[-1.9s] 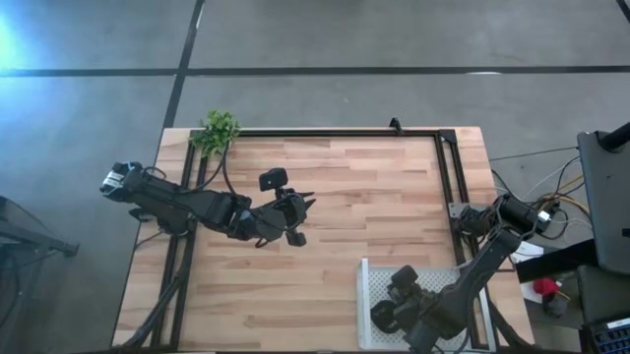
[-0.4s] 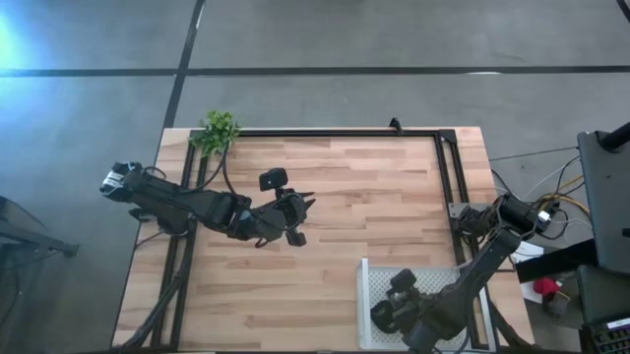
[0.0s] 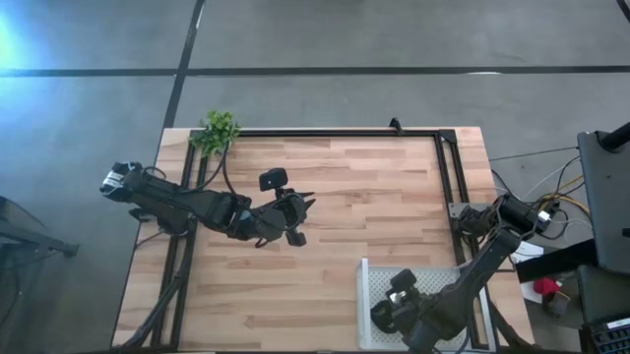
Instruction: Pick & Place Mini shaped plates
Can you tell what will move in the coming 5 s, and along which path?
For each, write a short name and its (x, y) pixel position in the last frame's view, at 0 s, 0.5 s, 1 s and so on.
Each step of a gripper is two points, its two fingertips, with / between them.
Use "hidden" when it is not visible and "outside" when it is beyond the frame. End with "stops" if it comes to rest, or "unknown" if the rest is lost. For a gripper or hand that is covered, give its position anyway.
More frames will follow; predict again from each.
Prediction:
robot's left gripper: (313, 192)/(314, 198) (313, 192)/(314, 198) (313, 192)/(314, 198) (313, 193)/(314, 198) (313, 193)/(314, 198) (313, 193)/(314, 198) (313, 193)/(314, 198) (313, 193)/(314, 198) (311, 192)/(312, 197) (290, 183)/(292, 189) (271, 176)/(272, 182)
robot's right gripper: (405, 303)/(405, 303) (405, 304)/(402, 299) (410, 298)/(407, 293) (408, 300)/(408, 296) (404, 314)/(404, 314) (403, 319)/(403, 319) (410, 311)/(410, 311) (411, 301)/(411, 301) (409, 297)/(409, 297) (403, 250)/(403, 250) (424, 223)/(424, 223)

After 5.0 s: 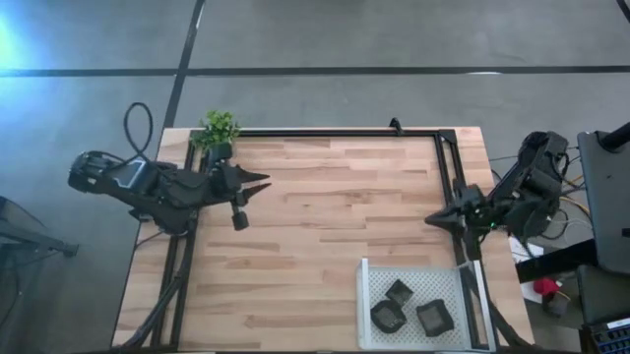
robot's left gripper: (271, 176)/(272, 182) (251, 178)/(252, 184) (232, 183)/(231, 189) (217, 183)/(216, 188) (217, 187)/(216, 193) (231, 196)/(230, 201) (239, 203)/(238, 208) (244, 205)/(244, 210) (245, 206)/(245, 211) stops
robot's right gripper: (424, 223)/(424, 223) (445, 224)/(445, 224) (468, 224)/(468, 224) (473, 216)/(473, 216) (463, 208)/(463, 208) (448, 222)/(448, 222) (436, 233)/(436, 233) (425, 236)/(425, 236) (421, 237)/(421, 237) (411, 221)/(411, 221) (411, 212)/(411, 212)

